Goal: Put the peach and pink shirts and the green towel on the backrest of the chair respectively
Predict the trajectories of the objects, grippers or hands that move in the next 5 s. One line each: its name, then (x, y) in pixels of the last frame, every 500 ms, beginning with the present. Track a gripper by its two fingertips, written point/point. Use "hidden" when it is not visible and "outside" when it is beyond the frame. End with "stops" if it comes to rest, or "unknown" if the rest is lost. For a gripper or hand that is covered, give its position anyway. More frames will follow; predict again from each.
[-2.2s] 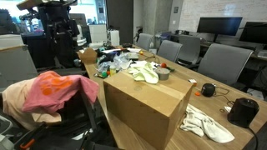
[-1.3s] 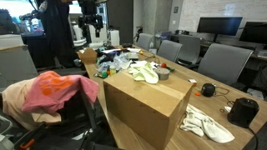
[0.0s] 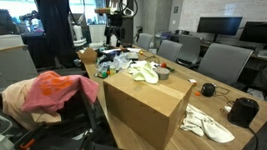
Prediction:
light green towel: (144, 72) (144, 72) (144, 72) (144, 72) (144, 72) (144, 72) (144, 72) (144, 72) (143, 72) (141, 69) (131, 63)
gripper: (117, 47)/(108, 44) (130, 51)/(123, 49) (138, 54)/(131, 52) (143, 60)/(138, 57) (147, 64)/(142, 62) (148, 65)/(144, 62) (148, 65)/(144, 62) (146, 66)/(144, 65) (144, 66)/(144, 66) (134, 59)/(134, 59) (117, 43)/(117, 43)

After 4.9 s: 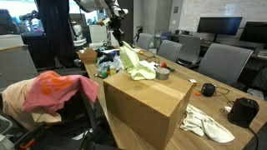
light green towel: (136, 64) (118, 61) (99, 58) (84, 53) (78, 52) (64, 50) (52, 49) (42, 49) (37, 50) (37, 52) (39, 56)
gripper: (122, 46)/(122, 46) (106, 37)/(105, 37) (90, 32)/(90, 32) (78, 22)/(78, 22) (64, 19)/(64, 19) (45, 14)/(45, 14) (35, 10)/(35, 10) (21, 8)/(20, 8) (14, 7)/(13, 8) (18, 12)/(18, 13) (24, 28)/(24, 28)

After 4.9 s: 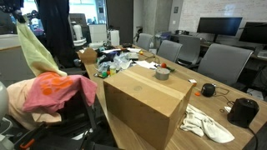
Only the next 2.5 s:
light green towel: (38, 54) (42, 62) (45, 71) (47, 79) (46, 84) (46, 86)
gripper: (22, 22)/(21, 22) (32, 47)/(32, 47) (41, 65)/(40, 65) (50, 79)/(49, 79) (54, 86)/(54, 86) (61, 84)/(53, 83)

